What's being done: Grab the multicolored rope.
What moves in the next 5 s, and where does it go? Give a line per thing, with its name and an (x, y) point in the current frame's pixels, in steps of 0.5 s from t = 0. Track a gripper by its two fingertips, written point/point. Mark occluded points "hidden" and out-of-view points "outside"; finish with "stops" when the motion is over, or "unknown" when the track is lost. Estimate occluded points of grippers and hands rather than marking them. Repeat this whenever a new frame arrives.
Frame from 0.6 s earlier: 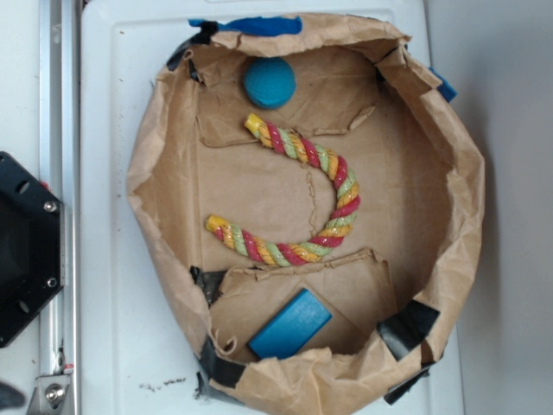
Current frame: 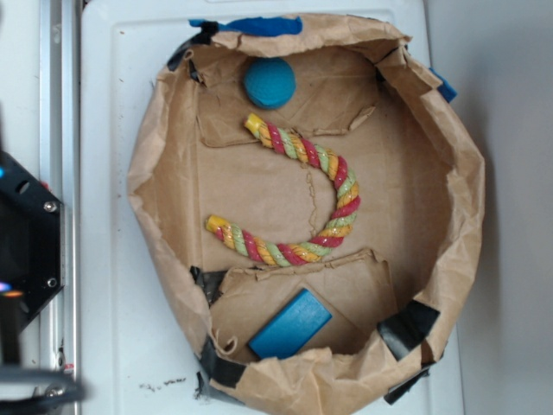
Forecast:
robot's right gripper: (19, 174)/(22, 323) (213, 163)/(248, 294) (262, 171)/(325, 281) (265, 171)/(327, 280) (324, 152)/(366, 234) (325, 185)/(363, 263) (299, 234)/(334, 312) (292, 236)/(327, 314) (302, 213)/(337, 289) (319, 211)/(355, 283) (335, 216)/(374, 285)

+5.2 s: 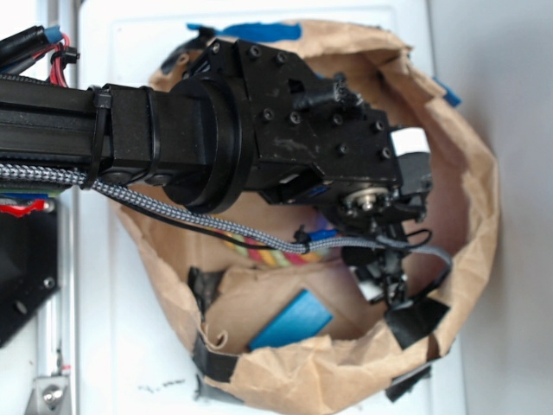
multicolored rope: (292, 195) (293, 195) (296, 193) (308, 183) (308, 179) (306, 176) (305, 176) (304, 176) (286, 169) (263, 161) (249, 156)
robot's right gripper: (335, 215)/(374, 283) (334, 215)/(374, 283) (339, 218)/(389, 277) (359, 211)/(409, 268) (342, 210)/(387, 269) (344, 212)/(387, 273) (346, 218)/(386, 276) (349, 230)/(375, 268) (352, 234)/(371, 261) (334, 221)/(352, 253) (277, 205)/(285, 249)

